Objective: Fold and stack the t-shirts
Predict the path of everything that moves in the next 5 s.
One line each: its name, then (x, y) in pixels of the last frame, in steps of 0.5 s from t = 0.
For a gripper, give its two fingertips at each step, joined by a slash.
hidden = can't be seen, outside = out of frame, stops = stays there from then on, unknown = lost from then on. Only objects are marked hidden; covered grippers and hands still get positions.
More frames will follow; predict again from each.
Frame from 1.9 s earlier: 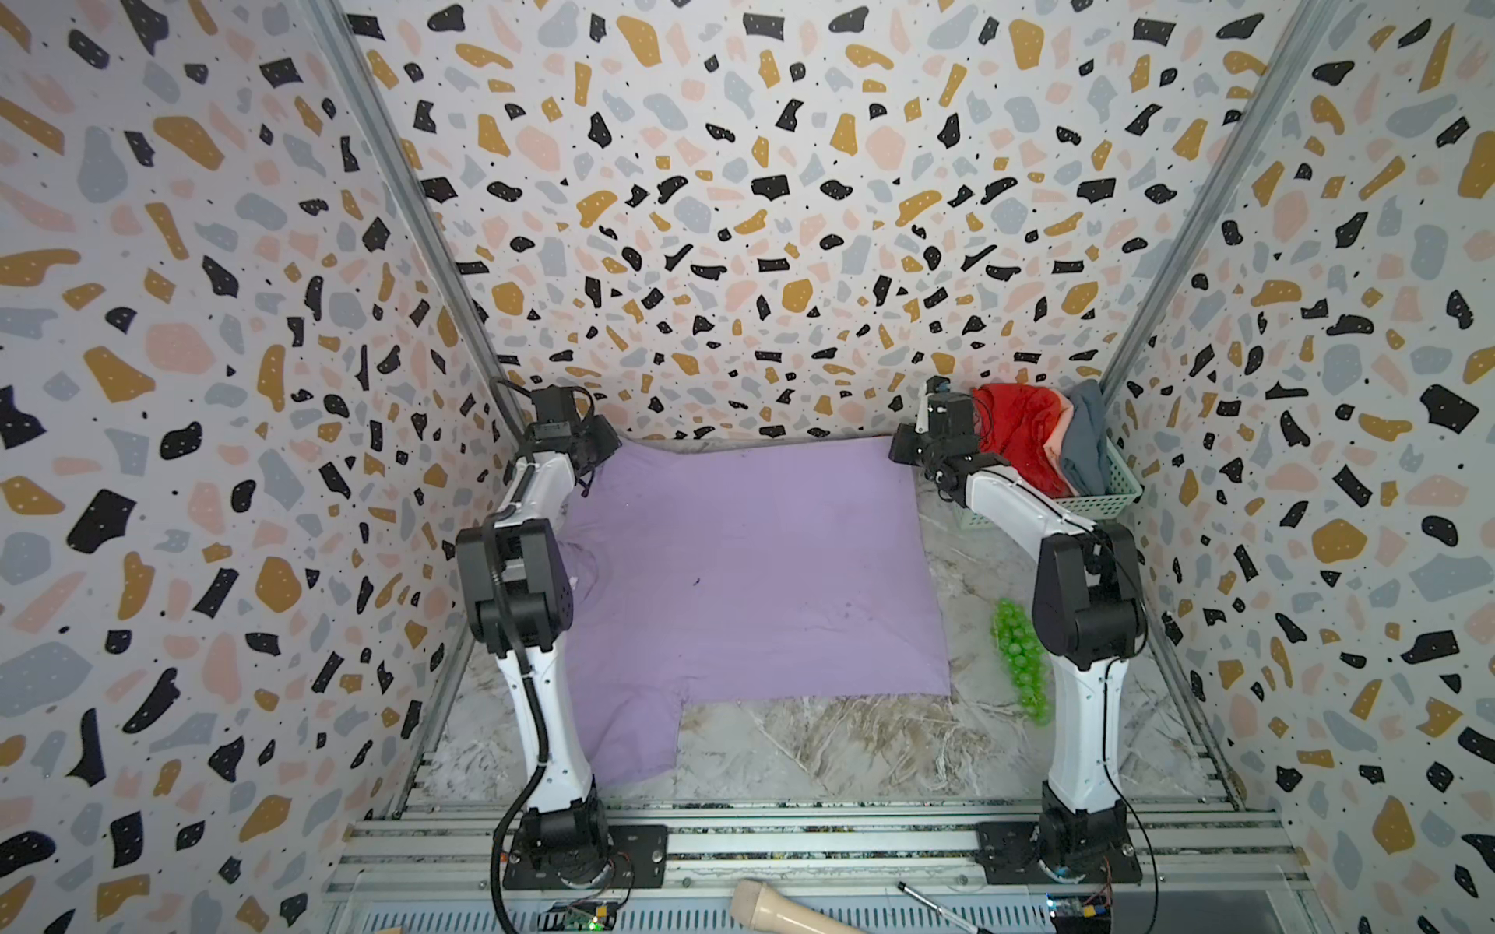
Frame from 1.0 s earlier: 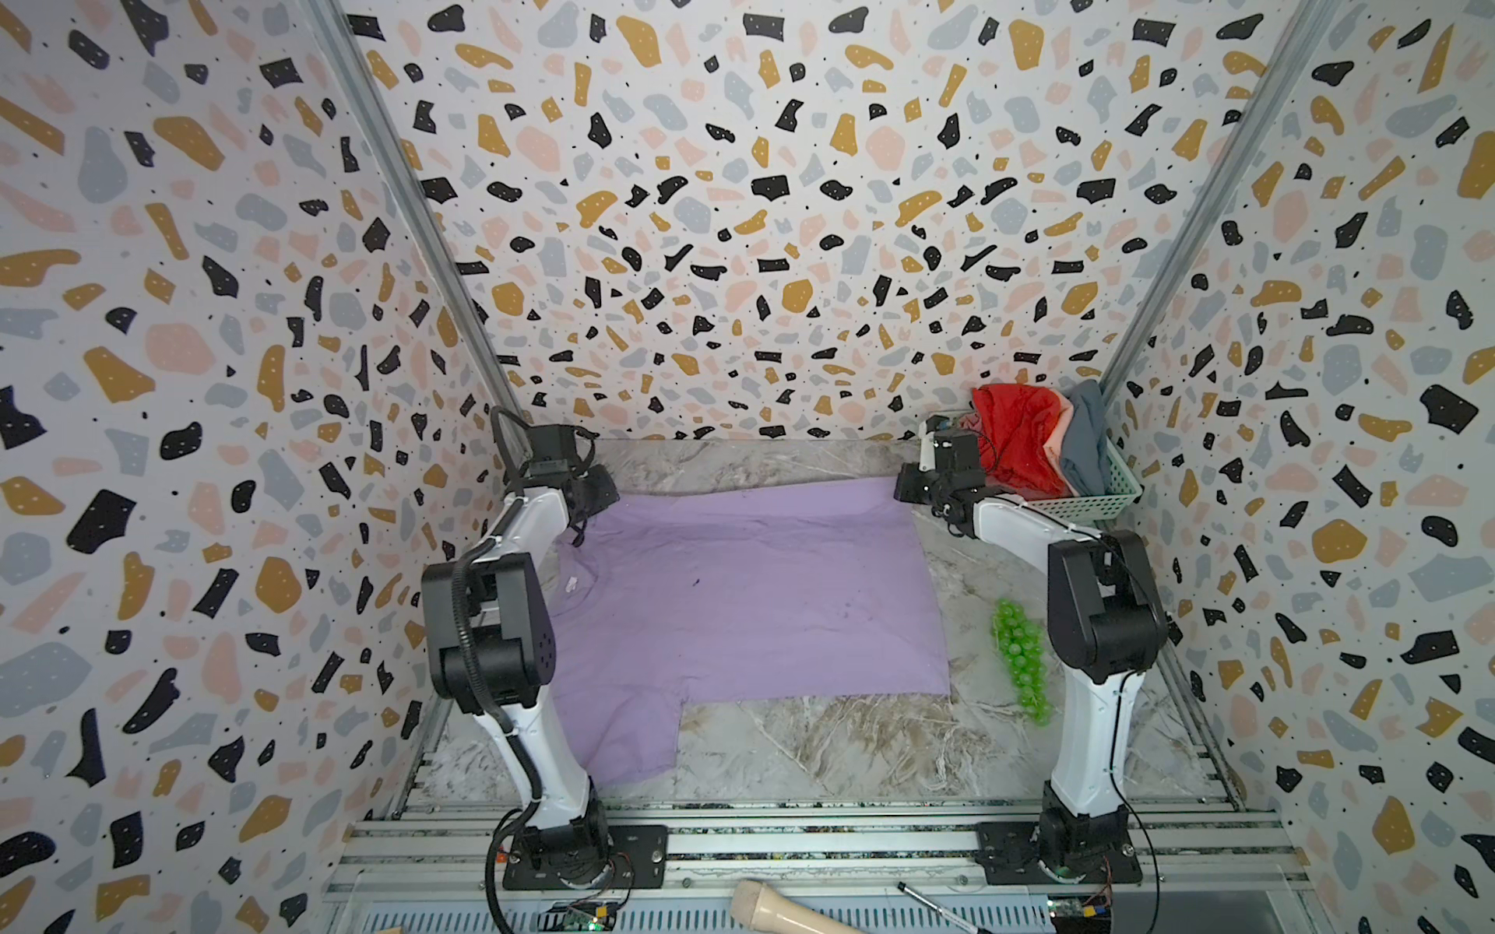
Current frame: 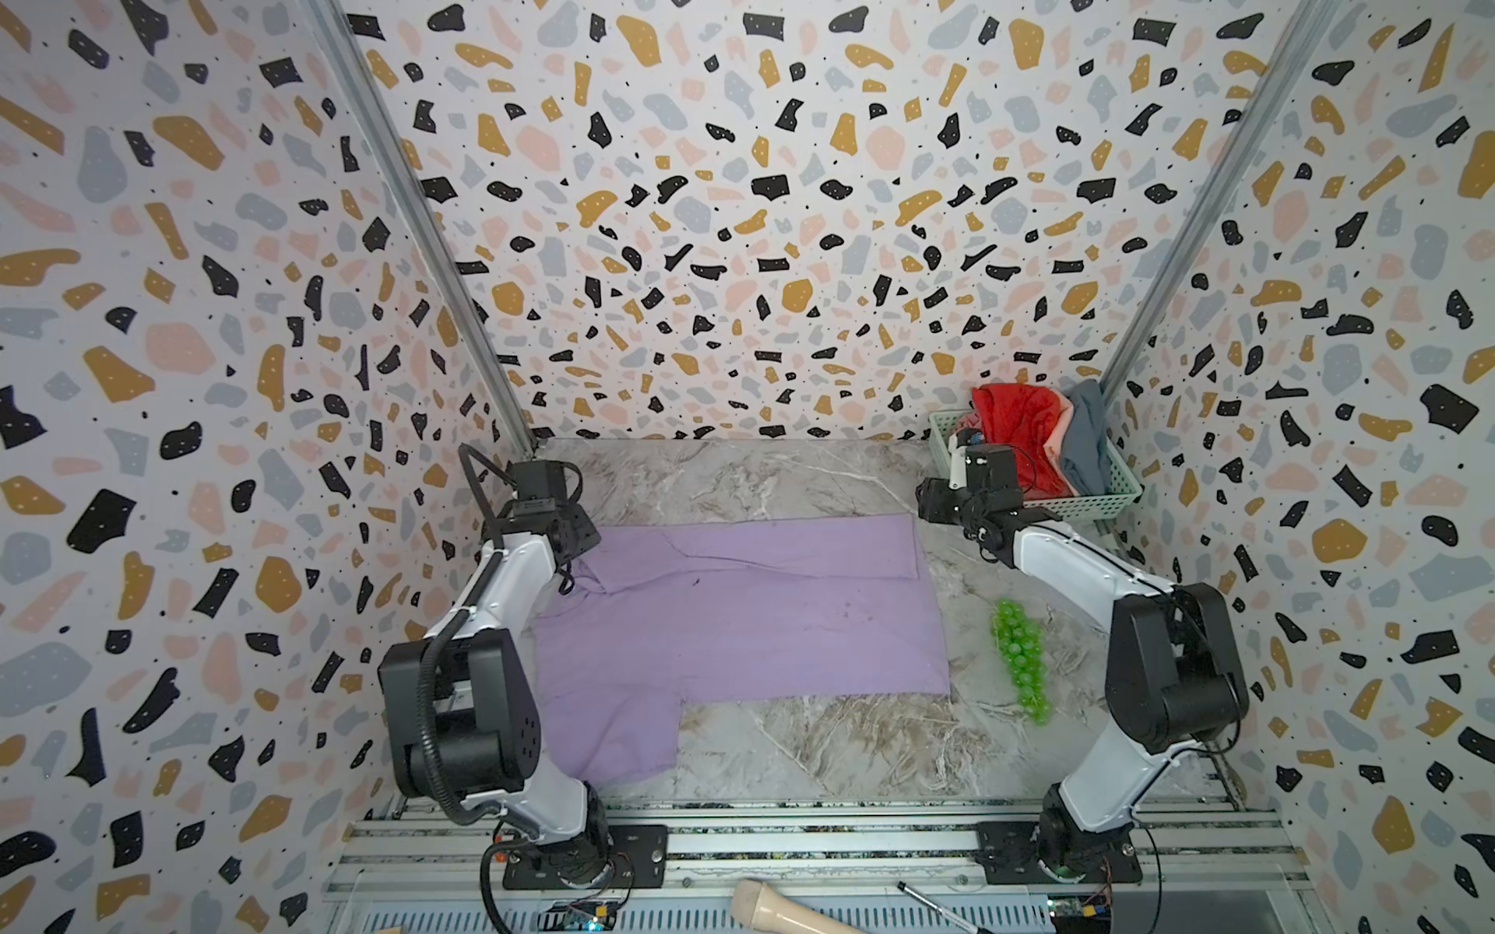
robot's left gripper: (556, 549)/(581, 534) (574, 555)/(596, 543) (588, 551)/(588, 551) (579, 594)/(597, 584) (605, 578)/(631, 566) (636, 571)/(652, 565) (642, 567)/(652, 563) (644, 571)/(644, 571) (661, 596)/(684, 592) (627, 583)/(650, 572) (623, 555)/(643, 542)
robot's right gripper: (915, 490)/(944, 494) (854, 530)/(877, 530) (851, 536)/(872, 536) (857, 547)/(878, 546) (862, 549)/(883, 547) (865, 547)/(887, 545) (870, 545)/(892, 544) (870, 545)/(892, 544) (871, 546)/(893, 544) (880, 534)/(904, 533) (864, 524)/(887, 524)

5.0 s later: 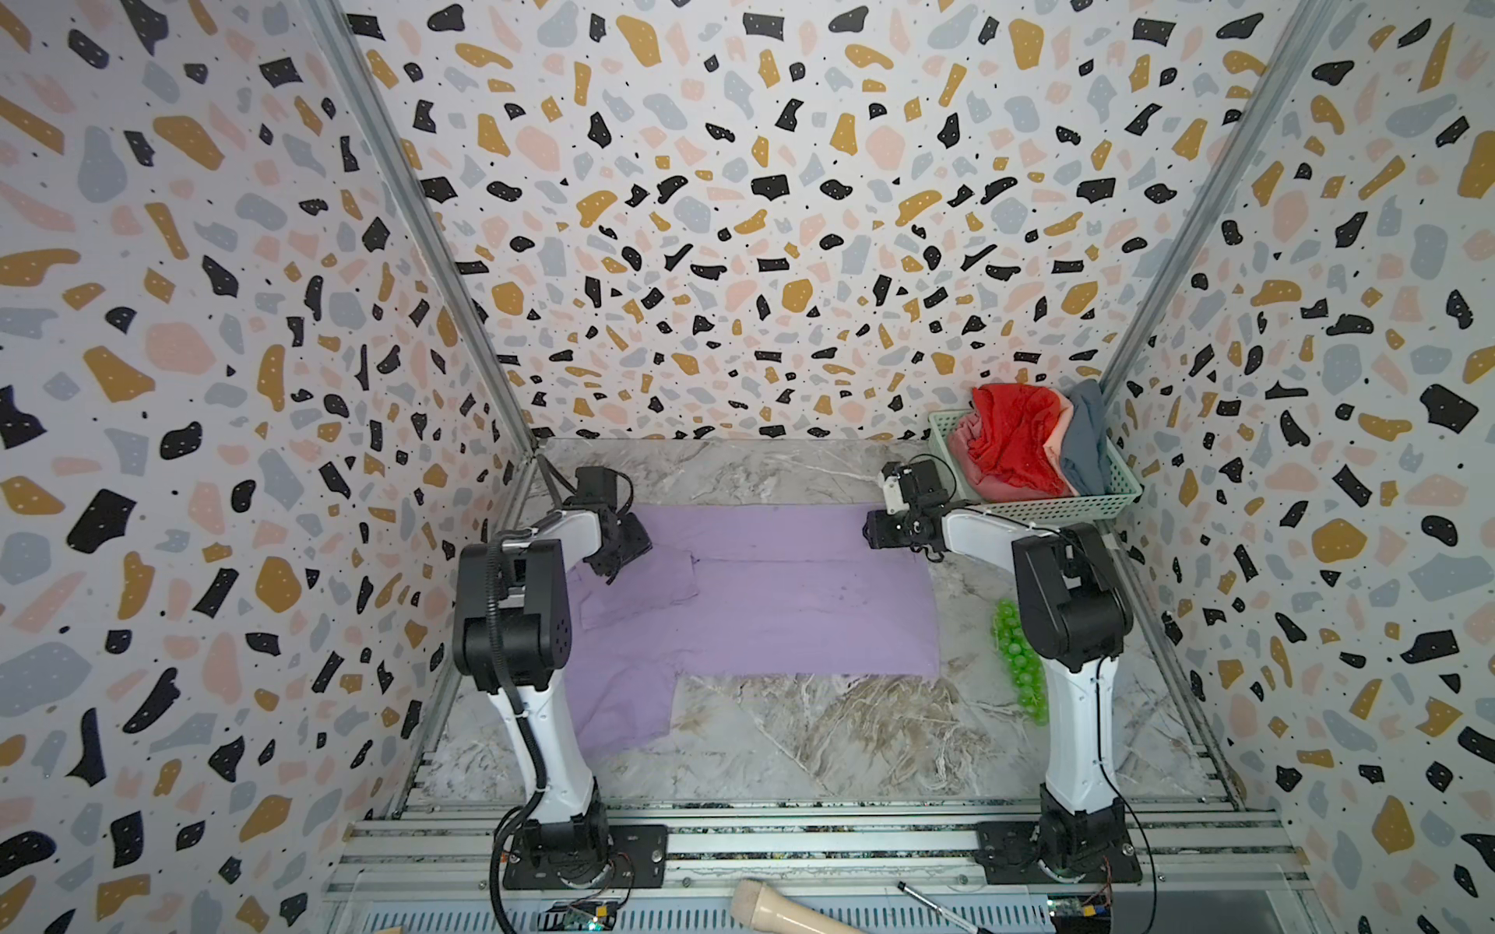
lavender t-shirt: (724, 602) (731, 544) (731, 544) (731, 544) (731, 544) (731, 544) (731, 544) (731, 544) (727, 568) (732, 551) (737, 526)
robot's left gripper: (623, 560)/(644, 546) (633, 508)/(650, 494) (576, 548)/(600, 529) (564, 709)/(586, 684) (579, 696)/(596, 671) (603, 679)/(611, 664) (601, 675)/(601, 675) (596, 665)/(597, 665) (575, 678)/(575, 678) (583, 551)/(583, 551) (583, 490)/(583, 490)
robot's right gripper: (865, 530)/(888, 530) (857, 469)/(876, 472) (880, 490)/(907, 495) (907, 571)/(939, 580) (932, 586)/(963, 600) (928, 588)/(959, 603) (903, 573)/(930, 584) (918, 581)/(918, 581) (931, 599)/(931, 599) (916, 538)/(916, 538) (911, 505)/(911, 505)

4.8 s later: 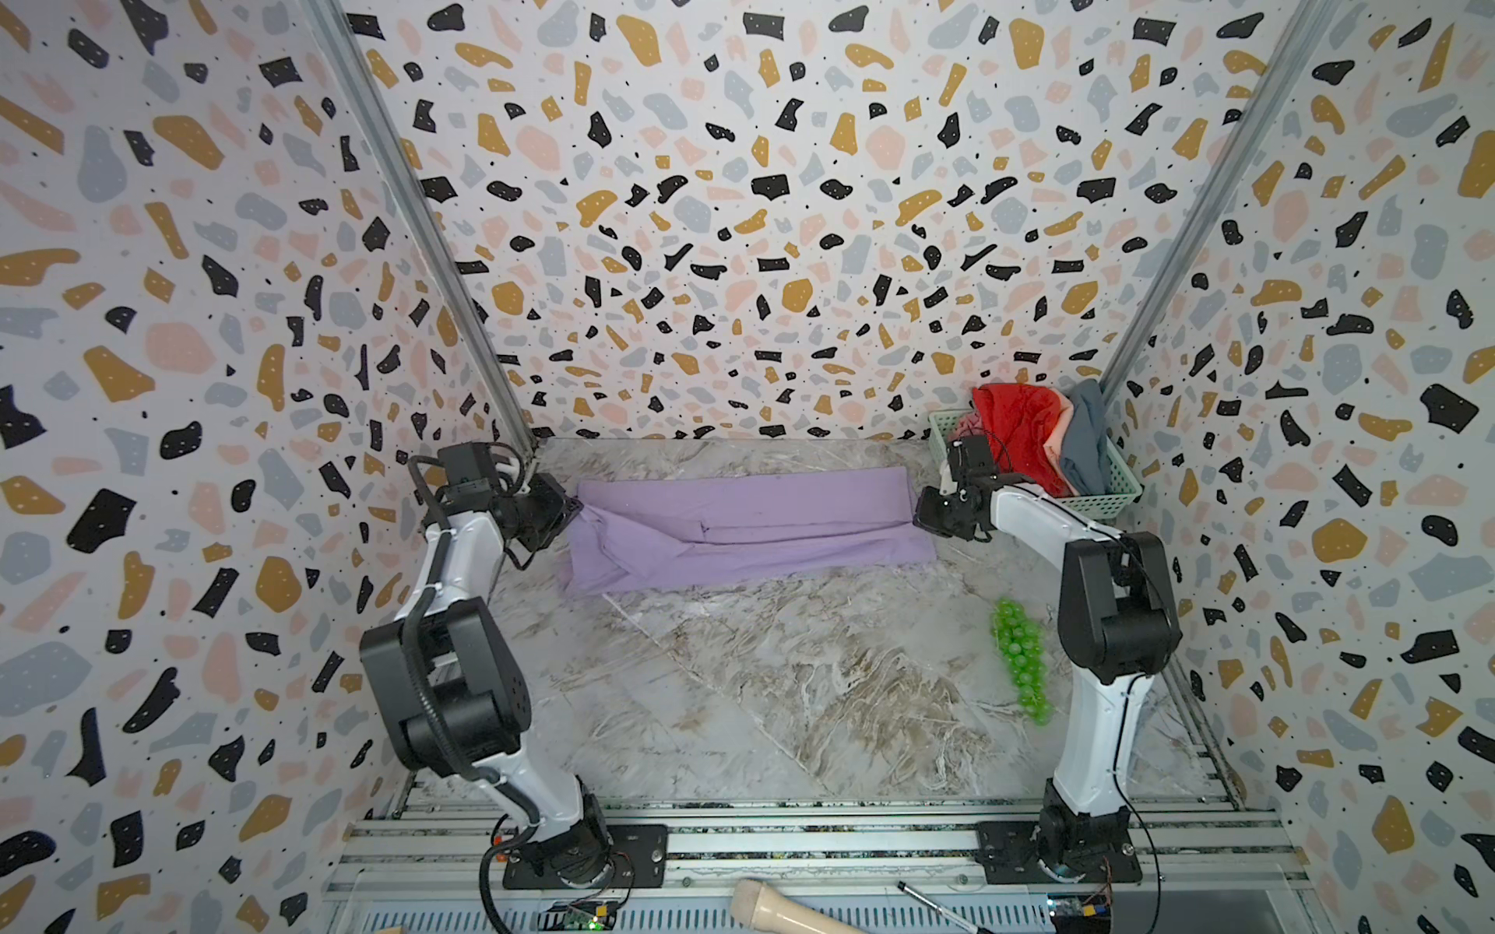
robot's left gripper: (580, 505)/(580, 505) (601, 472)/(601, 472) (588, 480)/(599, 458) (611, 521)/(628, 499) (640, 550)/(657, 531) (650, 551)/(656, 542) (662, 512)/(662, 512) (691, 480)/(710, 466) (652, 500)/(675, 486) (629, 529)/(645, 510) (638, 505)/(651, 486)
robot's right gripper: (919, 521)/(919, 521) (906, 498)/(910, 500) (911, 483)/(926, 493) (859, 461)/(879, 467) (857, 498)/(877, 504) (871, 506)/(891, 513) (875, 506)/(895, 513) (882, 505)/(907, 514) (883, 500)/(908, 508) (879, 508)/(904, 515) (882, 513)/(908, 518)

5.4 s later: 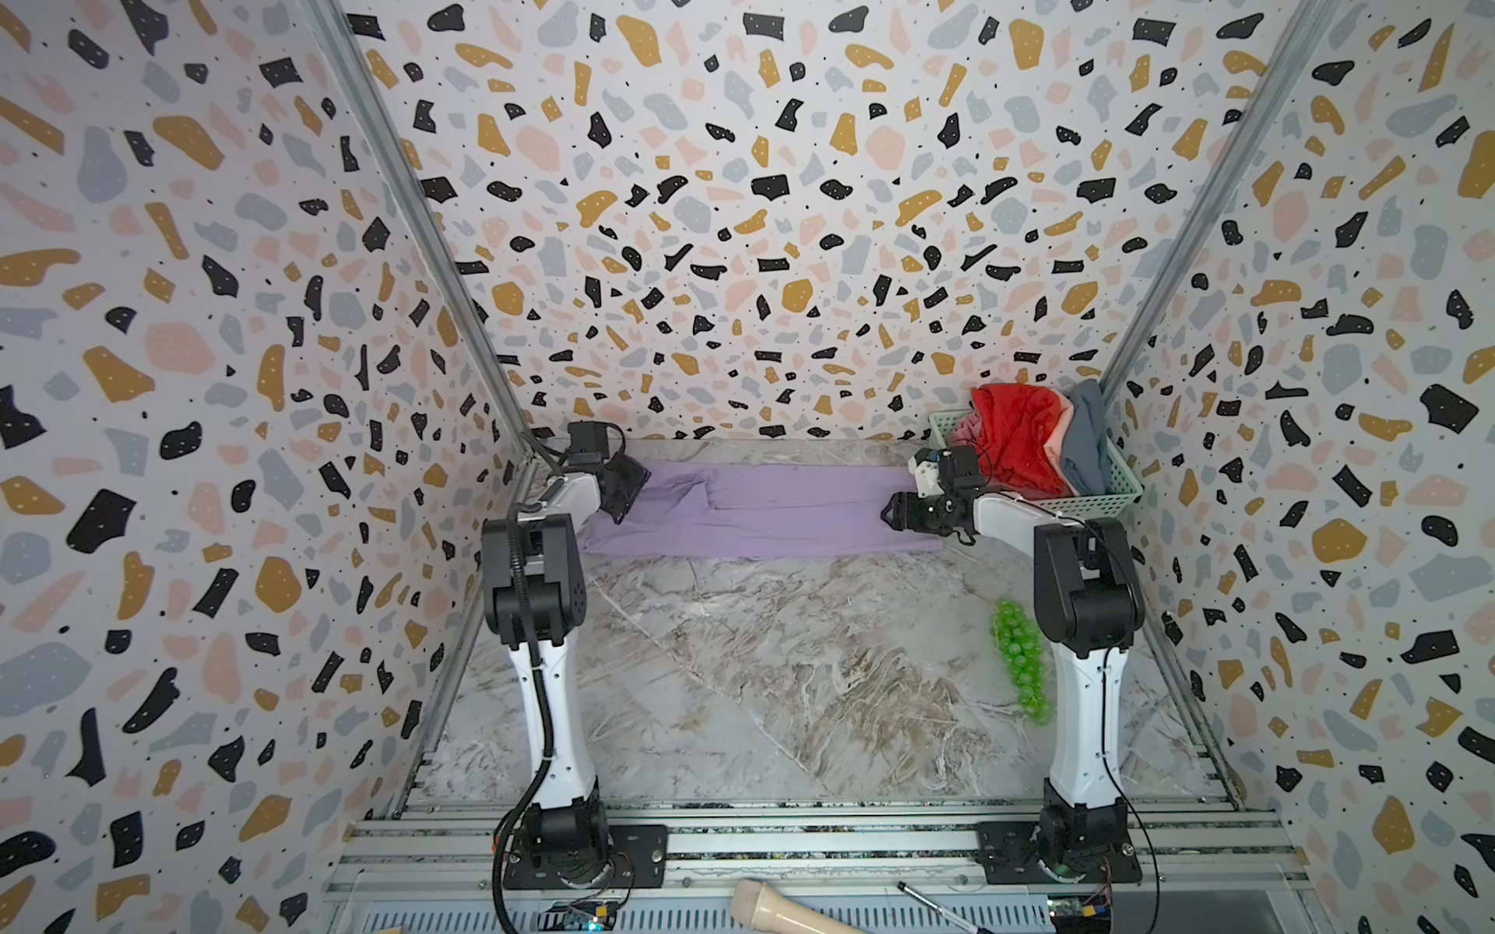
lavender t-shirt: (755, 511) (755, 511) (756, 511) (760, 526) (766, 550) (772, 574) (772, 580) (769, 587) stops
robot's left gripper: (637, 493)/(649, 474) (645, 477)/(654, 458) (644, 468)/(652, 447) (684, 523)/(700, 504) (667, 507)/(683, 489) (716, 482)/(732, 468) (711, 498)/(731, 484) (749, 502)/(769, 491) (748, 506)/(769, 495) (734, 520)/(757, 508) (685, 675)/(713, 666)
robot's right gripper: (884, 514)/(911, 518) (884, 515)/(911, 519) (886, 514)/(913, 517) (874, 471)/(900, 475) (848, 536)/(871, 538) (769, 668)/(797, 655) (773, 636)/(802, 622) (738, 689)/(762, 669) (749, 696)/(774, 675) (758, 696)/(790, 674) (824, 697)/(862, 695)

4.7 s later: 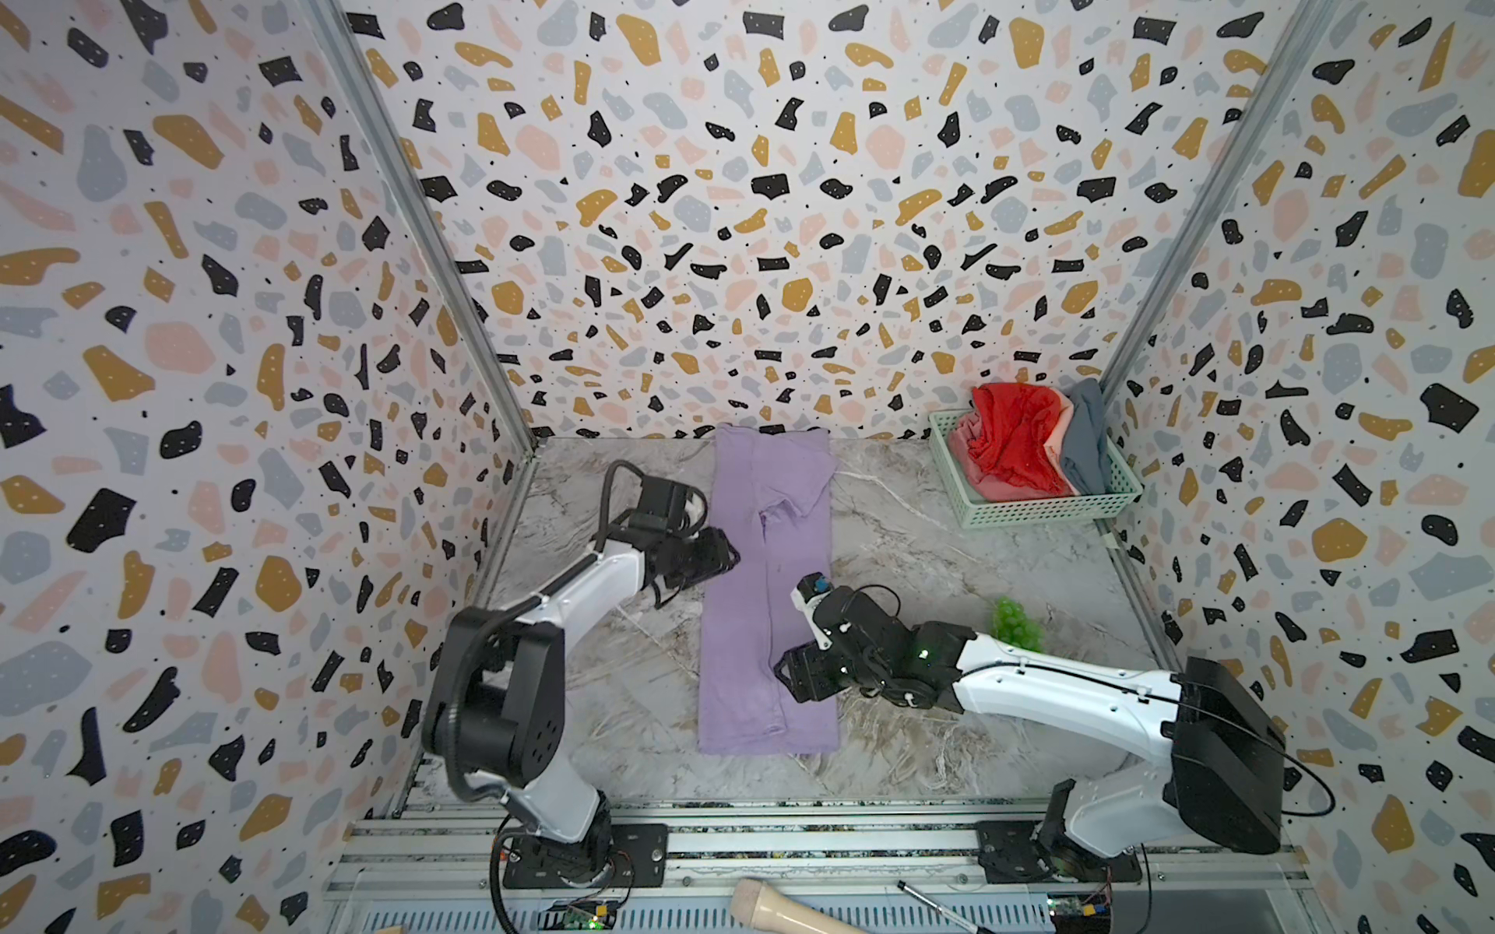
lavender t-shirt: (769, 598) (769, 598) (769, 598) (770, 585) (772, 569) (773, 551) (773, 542) (773, 542) (773, 545) (770, 562) (771, 600)
robot's left gripper: (714, 569)/(739, 559) (678, 699)/(706, 691) (685, 747)/(709, 738) (710, 742)/(710, 742) (729, 677)/(729, 677) (750, 550)/(750, 550) (714, 529)/(734, 519) (679, 572)/(704, 557) (690, 656)/(716, 637) (714, 633)/(714, 633) (706, 681)/(706, 681)
robot's right gripper: (777, 670)/(814, 656) (823, 725)/(860, 725) (805, 740)/(832, 741) (818, 749)/(819, 749) (811, 697)/(813, 697) (808, 563)/(810, 564) (806, 527)/(830, 533) (831, 572)/(858, 582) (814, 637)/(840, 654) (813, 620)/(814, 620) (823, 693)/(824, 693)

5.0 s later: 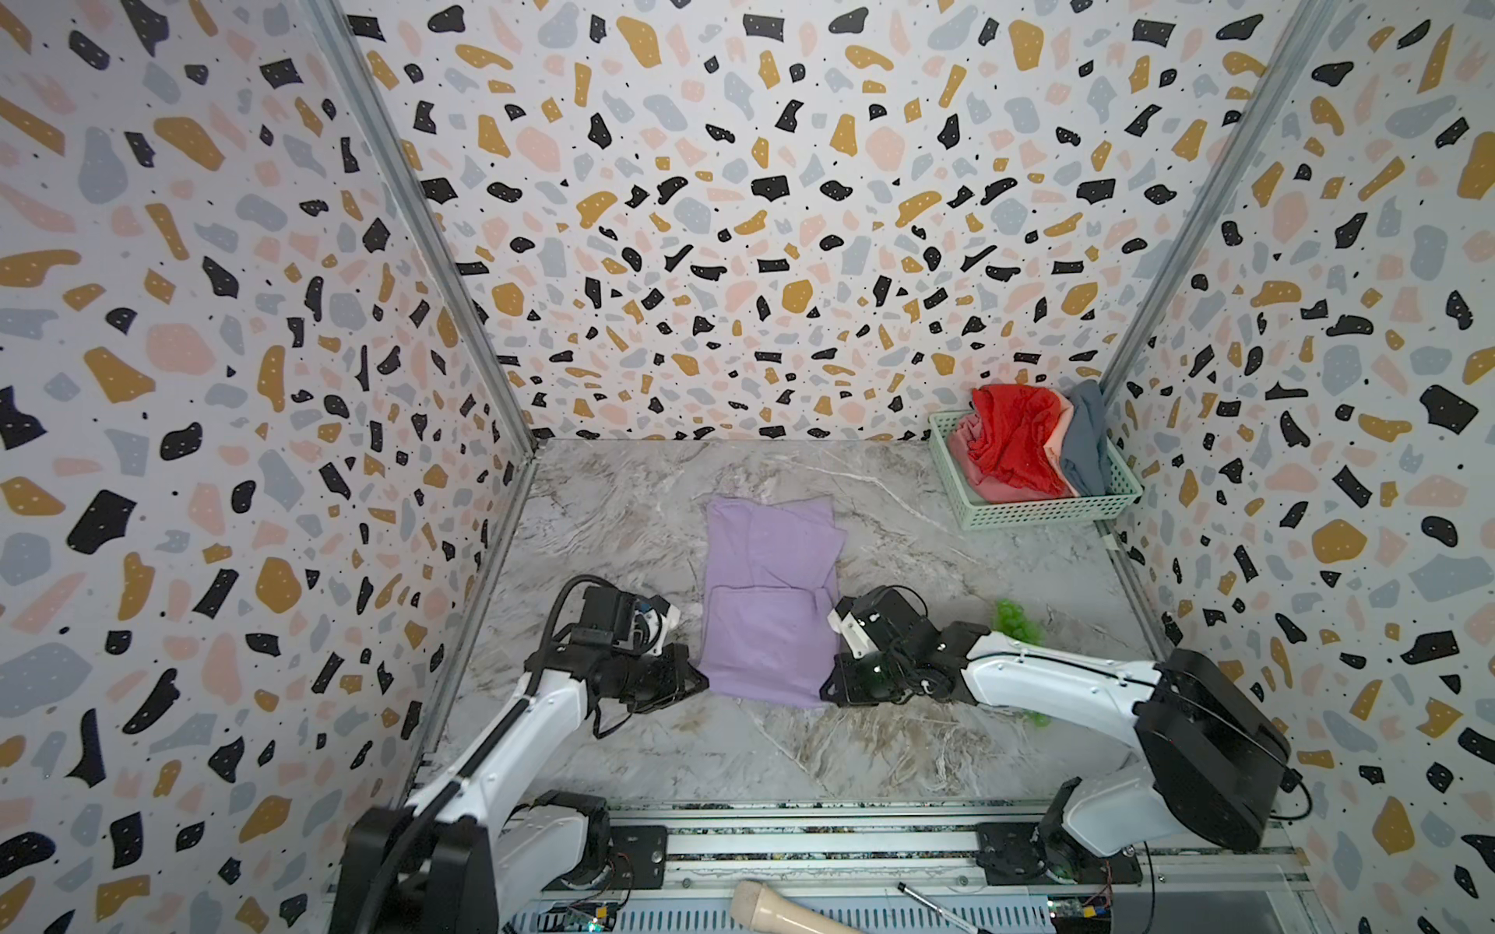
lavender t-shirt: (771, 600) (777, 579) (783, 561) (785, 558) (785, 559) (783, 564) (779, 571) (780, 573) (825, 576) (825, 587) (718, 612)
robot's left gripper: (706, 681)/(706, 681) (712, 598)/(712, 598) (734, 518)/(734, 518) (721, 500)/(728, 494) (710, 542)/(734, 530) (720, 596)/(742, 588) (689, 596)/(721, 591) (741, 569)/(773, 564) (794, 579)/(825, 577) (806, 584)/(837, 582) (671, 634)/(696, 611)
robot's right gripper: (823, 693)/(824, 693) (821, 611)/(822, 611) (819, 519)/(825, 522) (829, 480)/(853, 491) (830, 524)/(858, 537) (852, 556)/(883, 573) (901, 552)/(935, 572) (942, 557)/(975, 580) (991, 562)/(1023, 589) (992, 576)/(1024, 602) (982, 566)/(1010, 593)

